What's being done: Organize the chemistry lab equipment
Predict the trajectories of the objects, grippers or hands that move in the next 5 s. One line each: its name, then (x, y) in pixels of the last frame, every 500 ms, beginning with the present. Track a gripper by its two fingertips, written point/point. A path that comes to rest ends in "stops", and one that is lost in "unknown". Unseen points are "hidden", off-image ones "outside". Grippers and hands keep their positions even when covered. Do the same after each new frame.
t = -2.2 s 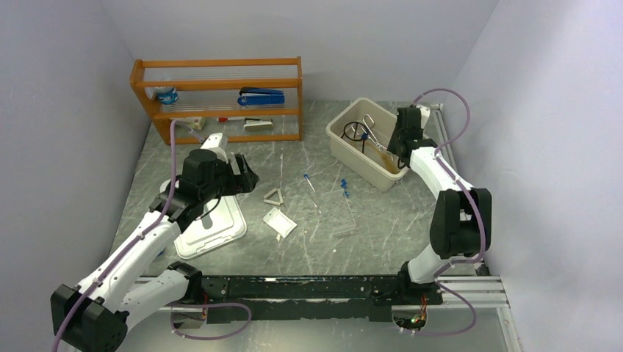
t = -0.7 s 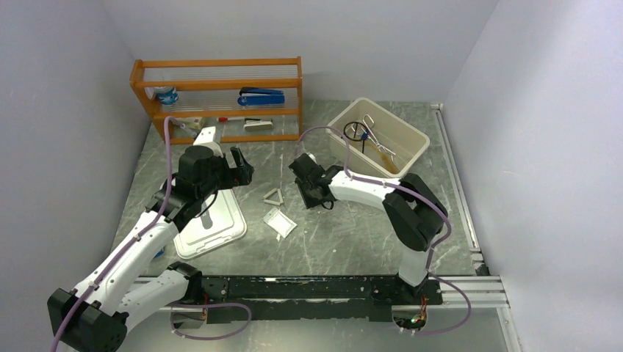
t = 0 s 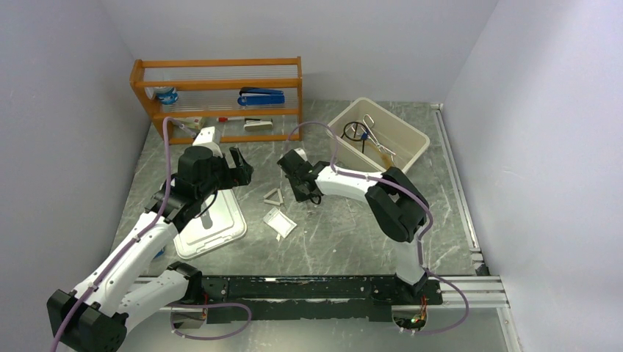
robot's right gripper: (303, 197)/(303, 197) (300, 159)/(301, 159) (371, 120)/(372, 120) (386, 129)/(386, 129) (381, 145)/(382, 144) (383, 146)/(384, 146) (385, 141)/(385, 140) (382, 146)/(384, 145) (382, 138)/(387, 136) (385, 117)/(385, 117) (315, 148)/(315, 148)

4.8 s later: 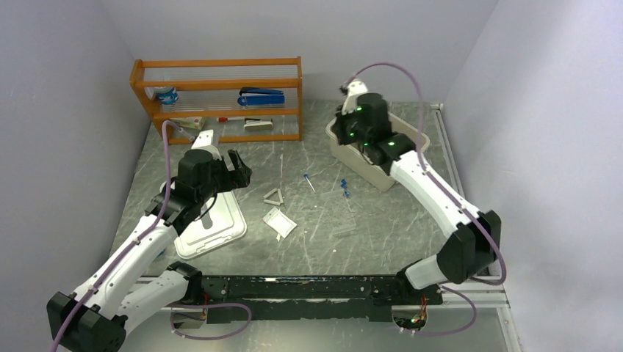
small white packet: (279, 223) (279, 223) (279, 223) (281, 221) (282, 214) (312, 172) hidden (378, 158) stops
robot's left gripper: (226, 174)/(250, 170) (225, 174)/(250, 170) (224, 185)/(250, 179) (238, 213)/(257, 206) (246, 218)/(262, 211) (232, 184)/(252, 178) (227, 181)/(248, 175) (228, 182)/(250, 177) (227, 182)/(249, 177) (204, 164)/(233, 157) (193, 163)/(223, 156)
robot's right gripper: (333, 128)/(333, 128) (296, 184)/(296, 184) (282, 216)/(290, 210) (282, 220)/(286, 217) (285, 218)/(285, 218) (303, 168)/(303, 168) (384, 128)/(384, 128) (393, 149)/(393, 149) (380, 140)/(390, 140) (313, 155)/(326, 151) (276, 196)/(283, 193)

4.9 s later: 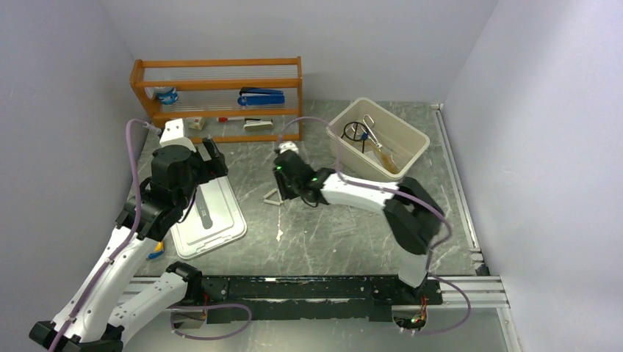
white clay triangle: (274, 197) (274, 197) (271, 199) hidden (363, 127) hidden hidden (388, 154) stops
robot's left gripper: (192, 162)/(222, 155) (197, 169)/(227, 162) (198, 169)/(228, 163) (199, 170)/(228, 163) (200, 170)/(229, 163) (205, 171)/(233, 164) (210, 177)/(237, 171) (212, 177)/(239, 171) (216, 179)/(243, 173) stops
robot's right gripper: (281, 191)/(289, 188) (276, 196)/(282, 195) (276, 197)/(280, 196) (285, 187)/(285, 187) (347, 132)/(347, 132) (405, 136)/(405, 136) (397, 147)/(397, 147) (395, 143)/(402, 145) (348, 144)/(360, 144) (309, 185)/(320, 180) (303, 182)/(310, 179)

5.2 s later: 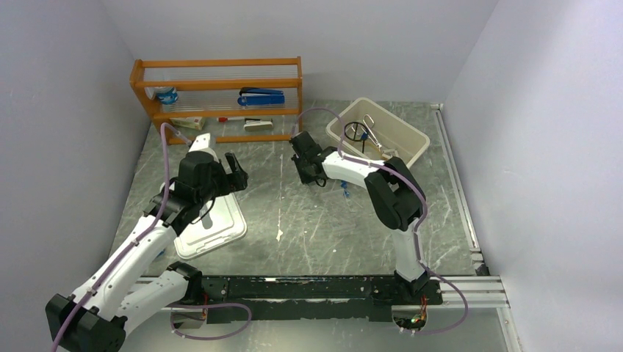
blue-capped test tube: (310, 183) hidden (297, 156) (293, 157) (294, 161) hidden hidden hidden hidden hidden hidden
robot's left gripper: (222, 180)/(247, 174) (241, 179)/(264, 176) (276, 167)/(290, 165) (295, 168)/(299, 168) (295, 172)/(296, 172) (294, 170)/(294, 171) (280, 160)/(297, 172) (258, 159)/(281, 164) (256, 164)/(279, 168) stops
robot's right gripper: (305, 180)/(307, 179) (306, 168)/(307, 168) (295, 151)/(296, 151) (293, 154)/(294, 154) (294, 156)/(300, 157) (294, 159)/(296, 160) (300, 163)/(302, 162) (331, 174)/(334, 173) (329, 183)/(331, 182) (327, 187)/(330, 186) (325, 190)/(328, 189)

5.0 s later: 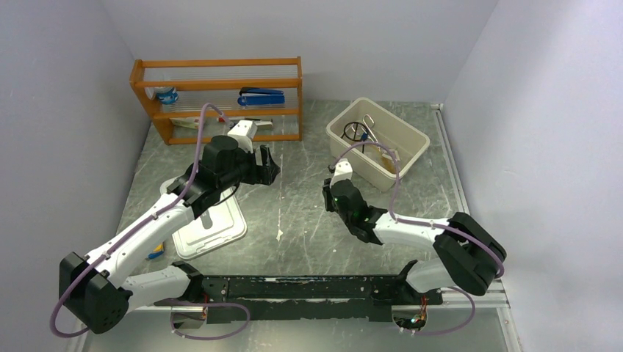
blue-capped test tube: hidden hidden hidden (349, 201) (349, 201) hidden hidden hidden hidden hidden (330, 160)
robot's left gripper: (257, 165)/(279, 169) (257, 165)/(279, 169) (257, 165)/(279, 169) (257, 165)/(279, 169) (257, 165)/(279, 169) (256, 164)/(279, 168) (254, 163)/(279, 167) (255, 164)/(279, 168) (255, 164)/(279, 168) (257, 164)/(281, 169) (276, 167)/(295, 171)
robot's right gripper: (325, 191)/(327, 190) (318, 196)/(320, 196) (311, 201)/(314, 200) (310, 204)/(312, 202) (304, 204)/(314, 198) (318, 163)/(326, 162) (347, 193)/(358, 193) (349, 202)/(356, 202) (344, 199)/(351, 198) (343, 195)/(345, 194) (335, 164)/(337, 164)

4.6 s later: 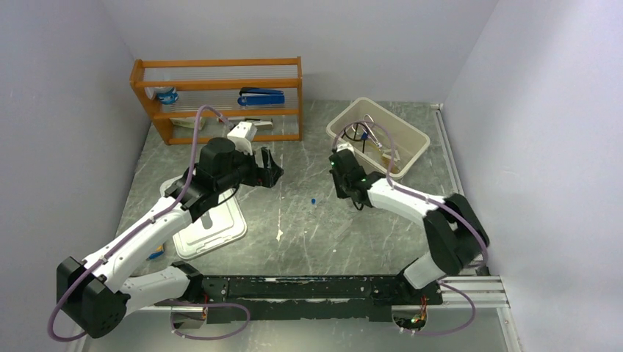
blue-capped test tube: hidden (330, 160) (323, 159) (316, 161) (315, 171) (314, 175) hidden hidden hidden hidden (316, 204)
robot's left gripper: (259, 166)/(283, 171) (287, 168)/(303, 171) (313, 168)/(319, 171) (316, 176)/(317, 177) (314, 183)/(314, 184) (313, 187)/(313, 188) (308, 183)/(315, 192) (267, 152)/(288, 157) (251, 157)/(270, 155) stops
robot's right gripper: (342, 188)/(343, 188) (329, 158)/(331, 158) (315, 153)/(316, 154) (313, 154)/(318, 155) (312, 157)/(323, 158) (314, 165)/(320, 165) (315, 169)/(317, 169) (318, 174)/(321, 173) (326, 190)/(328, 189) (320, 202)/(322, 201) (315, 204)/(318, 202)

